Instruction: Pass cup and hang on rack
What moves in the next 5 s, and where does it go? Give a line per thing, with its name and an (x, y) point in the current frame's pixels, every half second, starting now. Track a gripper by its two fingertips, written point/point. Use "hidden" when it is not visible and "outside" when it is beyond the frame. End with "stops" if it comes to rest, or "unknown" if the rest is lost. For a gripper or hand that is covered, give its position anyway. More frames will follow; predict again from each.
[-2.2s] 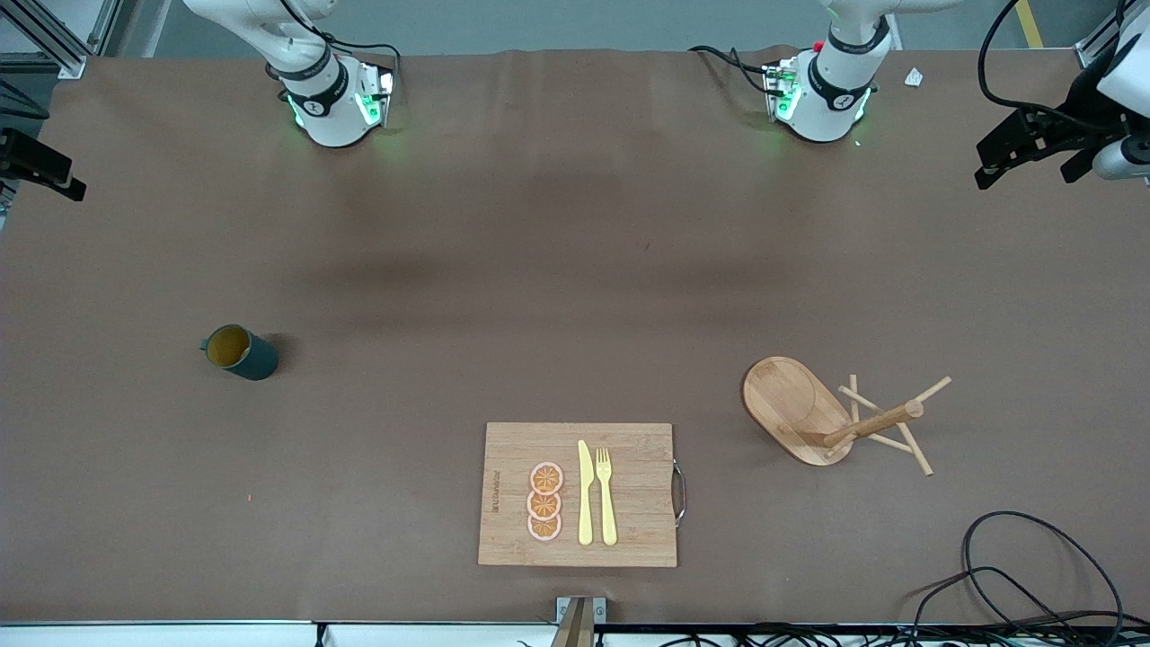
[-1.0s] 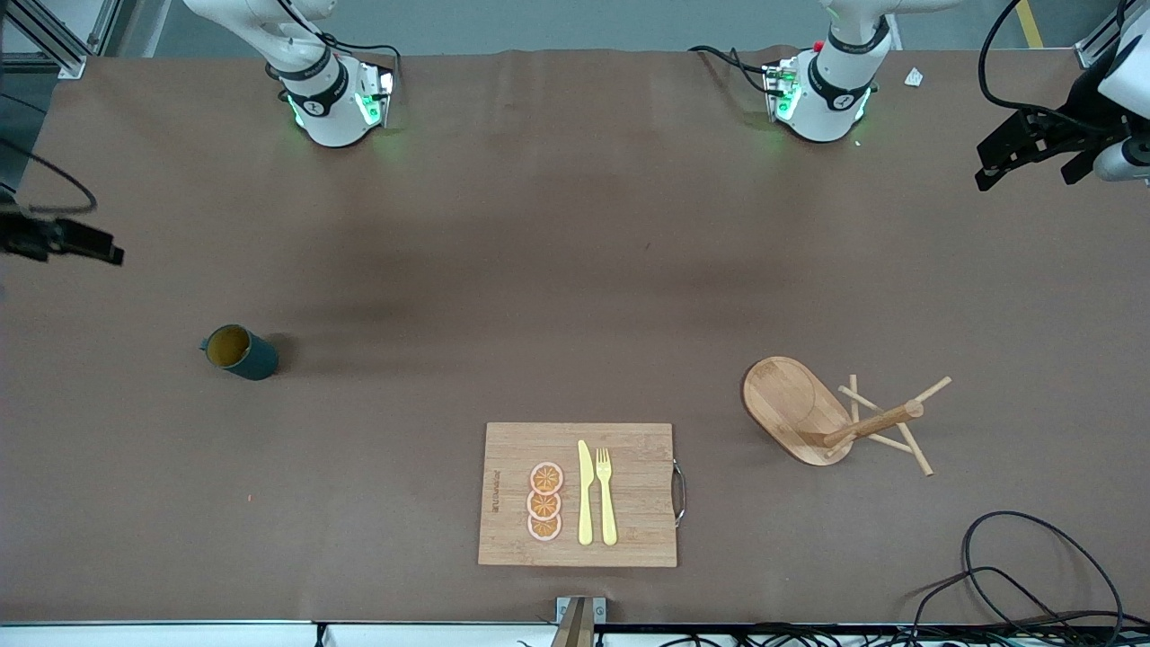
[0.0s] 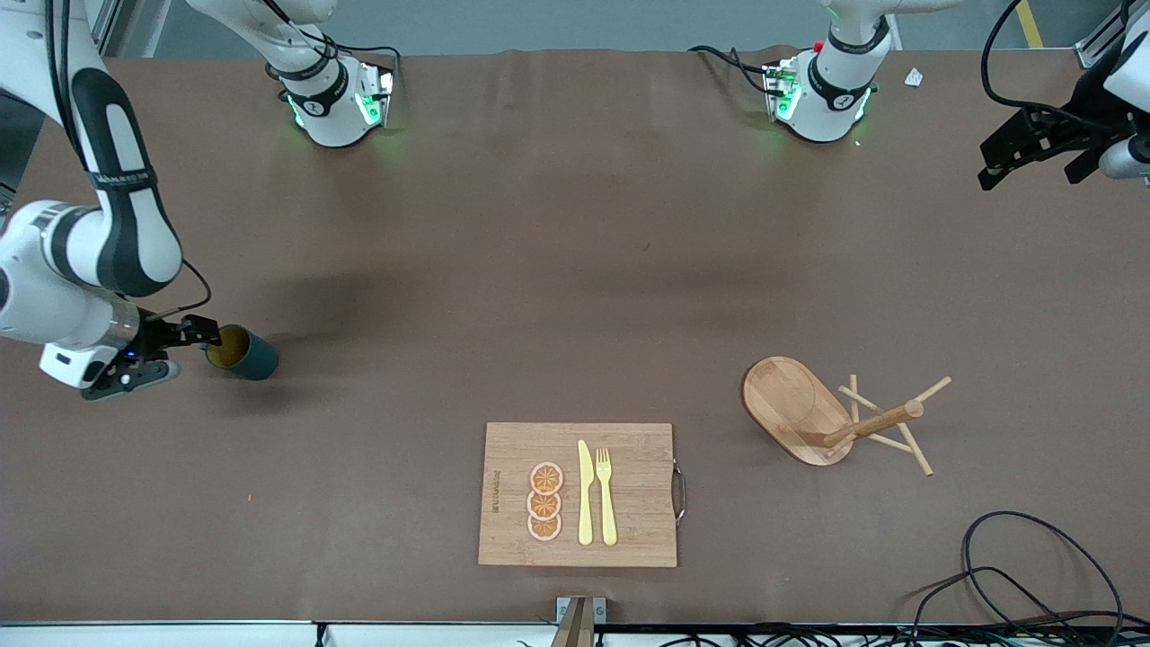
dark teal cup: (241, 352) (241, 352) (254, 348) (297, 333) (412, 308) (515, 304) (560, 308) (582, 310) stops
robot's left gripper: (984, 185)/(1064, 178) (981, 190)/(1060, 183) (982, 190)/(1061, 184) (983, 190)/(1062, 183) (986, 191)/(1065, 183) (987, 191)/(1065, 184) (986, 192)/(1065, 185) (969, 200)/(1047, 194) (865, 226)/(936, 215) (779, 239)/(844, 221) (694, 253)/(754, 227)
robot's right gripper: (164, 356)/(213, 340) (200, 360)/(235, 346) (226, 354)/(228, 353) (267, 338)/(269, 337) (394, 305)/(397, 305) (499, 296)/(501, 296) (543, 308)/(546, 308) (569, 306)/(571, 306) (569, 302)/(577, 304) (540, 295)/(583, 302) (457, 298)/(511, 305)

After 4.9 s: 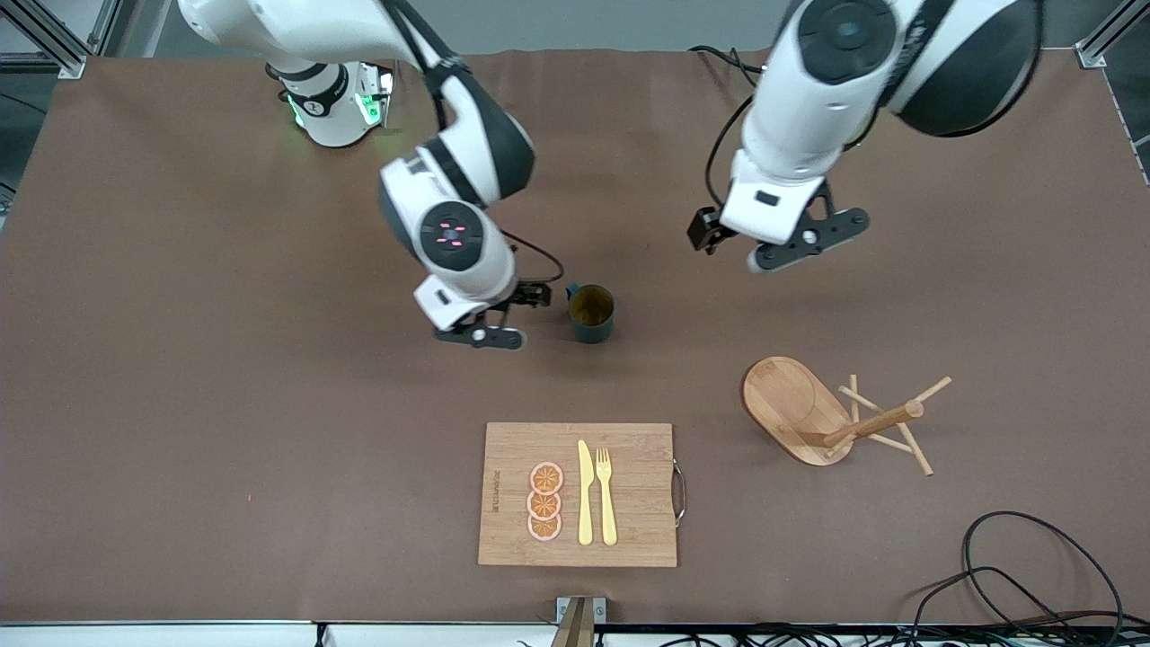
dark teal cup: (591, 313) (591, 313) (591, 313) (591, 313) (592, 313) (592, 313) (600, 318) (647, 332) (694, 346) (742, 356) (782, 361)
robot's left gripper: (708, 248)/(769, 224) (609, 276)/(661, 246) (557, 289)/(601, 261) (554, 295)/(591, 269) (567, 304)/(593, 285) (575, 303)/(587, 295) (569, 303)/(577, 297) (576, 305)/(585, 296) (651, 312)/(661, 303) (741, 343)/(748, 332) (785, 347)/(790, 334)
robot's right gripper: (478, 295)/(531, 302) (336, 319)/(395, 324) (174, 333)/(237, 330) (75, 321)/(143, 318) (63, 321)/(131, 318) (48, 311)/(119, 308) (48, 282)/(118, 288) (54, 262)/(126, 270) (42, 224)/(115, 233) (28, 185)/(103, 194) (28, 178)/(103, 187)

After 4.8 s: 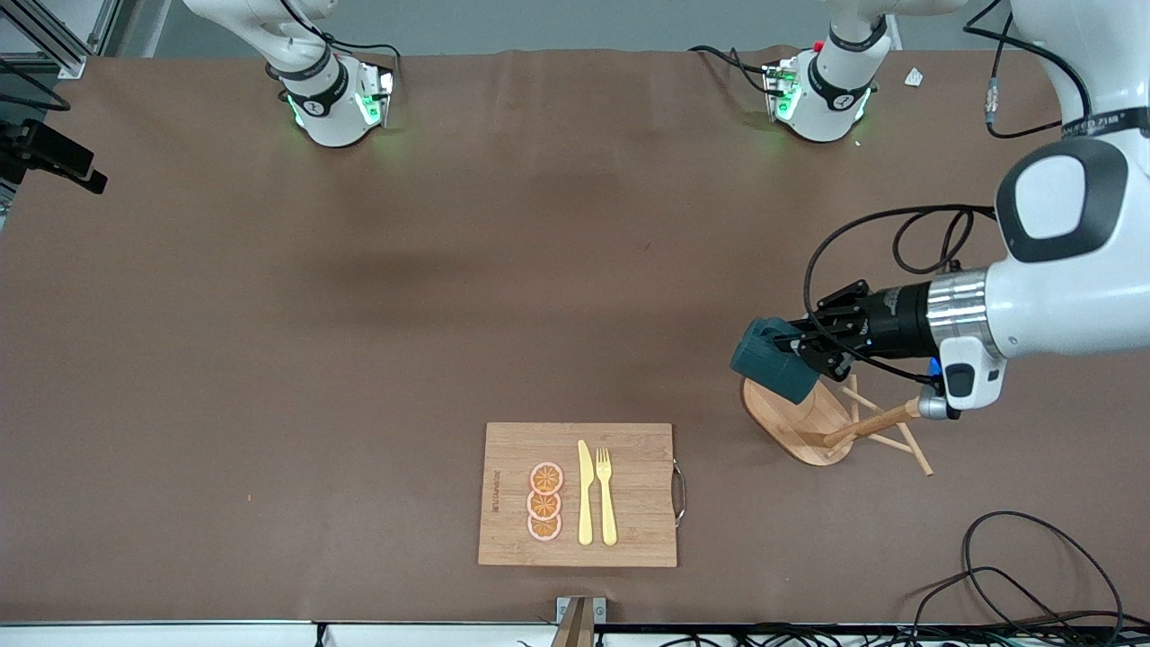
dark teal cup: (776, 359) (795, 364) (818, 373) (844, 384) (848, 388) (847, 392) stops
robot's left gripper: (777, 344)/(782, 332) (804, 355)/(808, 342) (828, 368)/(830, 354) (855, 378)/(856, 365) (864, 386)/(865, 373) (863, 390)/(864, 375) (870, 409)/(871, 361) (875, 392)/(881, 331) (861, 326)/(896, 283) (901, 282)/(975, 267) (983, 239)/(1064, 232)

